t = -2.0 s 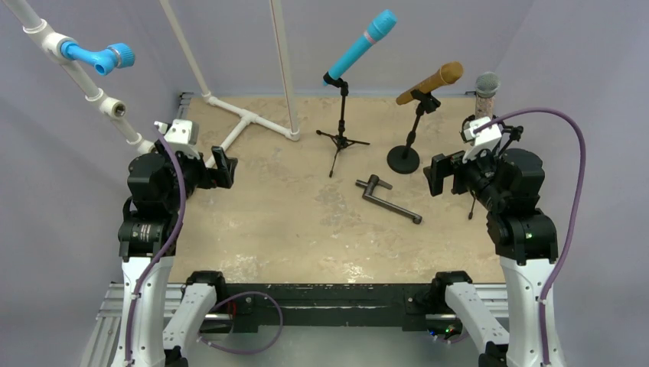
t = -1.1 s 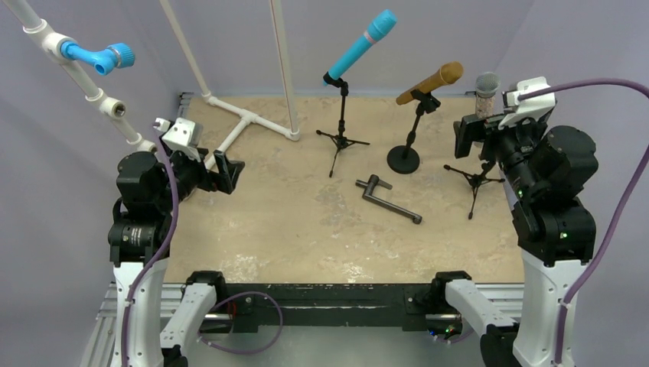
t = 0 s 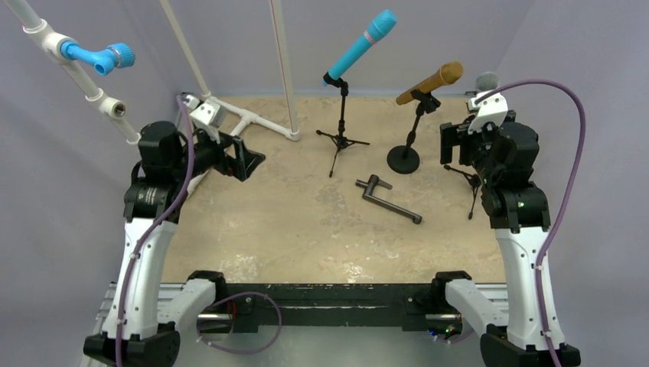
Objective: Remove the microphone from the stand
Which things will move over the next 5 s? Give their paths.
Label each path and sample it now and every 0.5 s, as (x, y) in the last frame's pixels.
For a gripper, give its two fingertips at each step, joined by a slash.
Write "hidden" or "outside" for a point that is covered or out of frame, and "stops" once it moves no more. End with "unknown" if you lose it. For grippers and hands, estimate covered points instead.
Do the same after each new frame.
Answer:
blue microphone: (362, 46) (362, 46) (362, 46) (362, 46) (363, 46) (355, 66) (350, 88) (353, 101) (356, 114) (357, 121) (357, 121)
black tripod microphone stand: (341, 123) (341, 123) (341, 123) (341, 123) (341, 123) (332, 141) (328, 162) (330, 173) (333, 183) (334, 189) (334, 189)
dark metal faucet: (384, 199) (384, 199) (384, 199) (384, 199) (384, 199) (384, 199) (386, 200) (389, 205) (392, 209) stops
robot's left gripper: (237, 139)/(264, 155) (289, 113)/(309, 134) (326, 103)/(339, 124) (342, 98)/(351, 116) (351, 105)/(352, 108) (344, 122)/(345, 124) (341, 159)/(342, 161) (345, 170)/(346, 172) (343, 172)/(345, 177) (331, 171)/(342, 198) (286, 143)/(302, 169)
robot's right gripper: (444, 137)/(484, 129) (412, 162)/(443, 144) (400, 166)/(426, 147) (399, 167)/(425, 147) (399, 169)/(424, 150) (397, 171)/(422, 151) (378, 178)/(395, 156) (361, 178)/(371, 155) (360, 171)/(370, 146) (361, 179)/(372, 155) (350, 187)/(359, 164)

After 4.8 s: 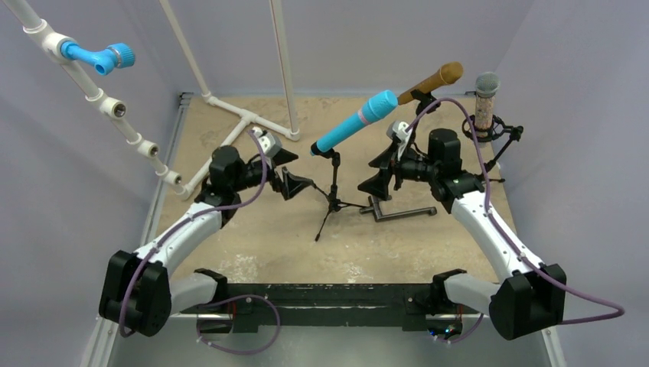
blue microphone: (357, 121) (357, 121) (357, 121) (358, 118) (359, 114) (359, 114) (358, 116) (362, 112) (367, 108) (368, 100) (305, 91)
robot's left gripper: (299, 156)/(313, 180) (271, 140)/(287, 172) (282, 110)/(298, 147) (330, 106)/(340, 142) (337, 107)/(347, 144) (340, 93)/(352, 129) (356, 112)/(360, 131) (362, 114)/(366, 124) (363, 109)/(369, 118) (375, 106)/(379, 117) (302, 82)/(312, 91)
robot's right gripper: (358, 187)/(368, 165) (336, 189)/(343, 167) (329, 184)/(336, 163) (329, 179)/(333, 166) (329, 172)/(331, 168) stops

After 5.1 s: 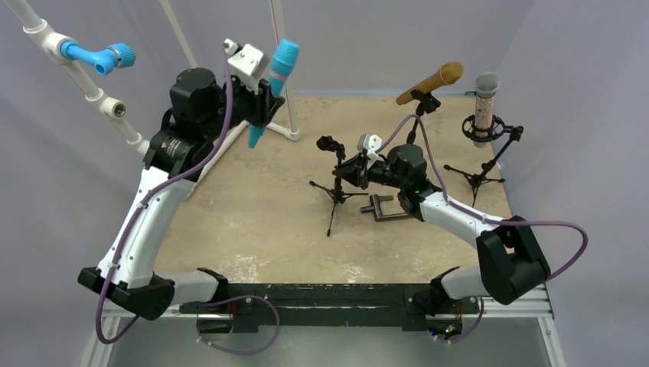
blue microphone: (273, 89) (260, 157) (268, 179) (268, 185) (268, 186) (270, 191) stops
black tripod microphone stand: (337, 180) (337, 180) (337, 180) (337, 180) (337, 180) (337, 180) (337, 178) (337, 162) (341, 150) (341, 145) (337, 153)
robot's left gripper: (274, 91)/(285, 98) (259, 159)/(268, 160) (265, 182)/(274, 181) (265, 188)/(274, 187) (264, 189)/(273, 189) (262, 189)/(275, 188) (260, 181)/(278, 182) (274, 149)/(294, 162) (305, 159)/(320, 175) (325, 160)/(339, 175) (320, 158)/(330, 178)
robot's right gripper: (332, 172)/(334, 169) (333, 172)/(334, 169) (333, 173)/(335, 169) (333, 173)/(335, 169) (334, 173)/(335, 169) (334, 173)/(335, 169) (334, 172)/(335, 169) (331, 156)/(332, 153) (337, 135)/(340, 133) (339, 129)/(342, 128) (333, 141)/(335, 140)

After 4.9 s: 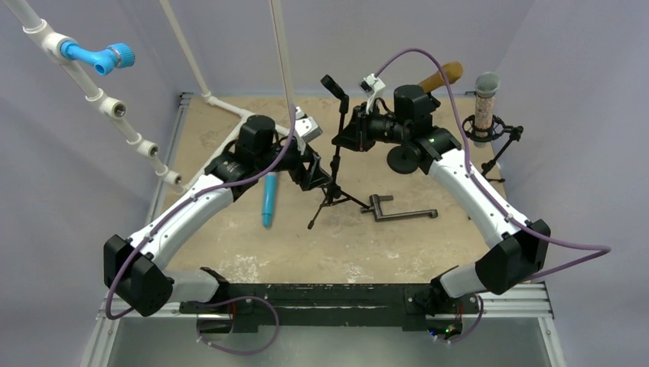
black tripod microphone stand: (338, 152) (333, 161) (331, 171) (330, 172) (330, 174) (331, 173) (329, 169) (325, 162) (321, 156) stops
robot's left gripper: (321, 159)/(332, 178) (324, 168)/(329, 190) (330, 177)/(329, 199) (334, 188)/(330, 201) (339, 192)/(336, 200) (338, 197)/(338, 200) (329, 179)/(330, 181) (320, 173)/(323, 175) (321, 174)/(323, 176) (322, 175)/(324, 177) (324, 180)/(326, 181)
robot's right gripper: (333, 140)/(335, 138) (328, 148)/(329, 146) (326, 158)/(326, 155) (328, 160)/(327, 156) (328, 160)/(327, 157) (329, 161)/(327, 154) (331, 163)/(335, 145) (331, 161)/(337, 149) (326, 161)/(332, 152) (325, 160)/(327, 156) (328, 163)/(330, 156)

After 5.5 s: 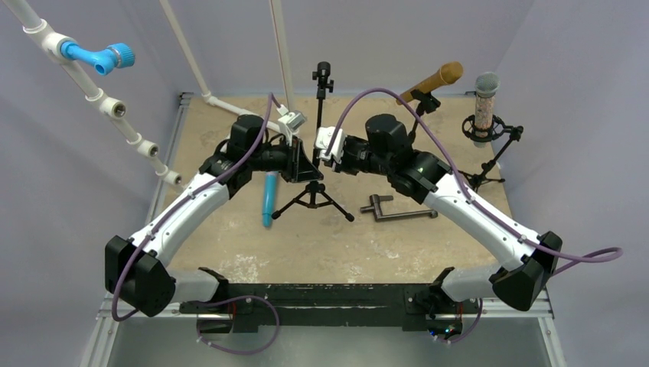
black tripod microphone stand: (316, 151) (314, 149) (313, 151) (315, 152) (315, 153) (319, 154) (320, 156) (319, 158) (319, 159) (317, 172) (316, 173)
robot's right gripper: (325, 157)/(327, 149) (330, 170)/(337, 148) (327, 162)/(332, 147) (318, 162)/(322, 154) (319, 160)/(321, 157) (325, 161)/(327, 154) (331, 174)/(337, 148) (332, 166)/(340, 145) (323, 166)/(325, 161) (325, 165)/(327, 160) (333, 166)/(341, 145)

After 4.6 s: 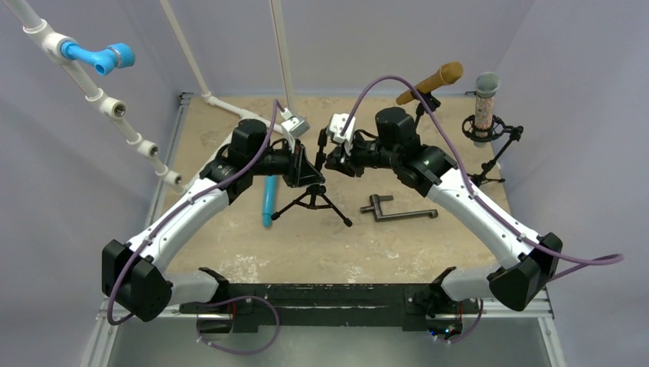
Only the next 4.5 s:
black tripod microphone stand: (316, 176) (315, 172) (310, 165) (313, 154) (327, 139) (340, 122) (342, 111) (343, 113) stops
robot's left gripper: (323, 177)/(325, 179) (321, 174)/(322, 176) (310, 169)/(311, 171) (314, 153)/(316, 155) (332, 136)/(334, 138) (345, 122)/(347, 124) (345, 111)/(347, 113) stops
robot's right gripper: (328, 162)/(329, 156) (337, 164)/(347, 142) (341, 170)/(350, 147) (343, 174)/(352, 151) (357, 170)/(368, 149) (369, 163)/(382, 144) stops

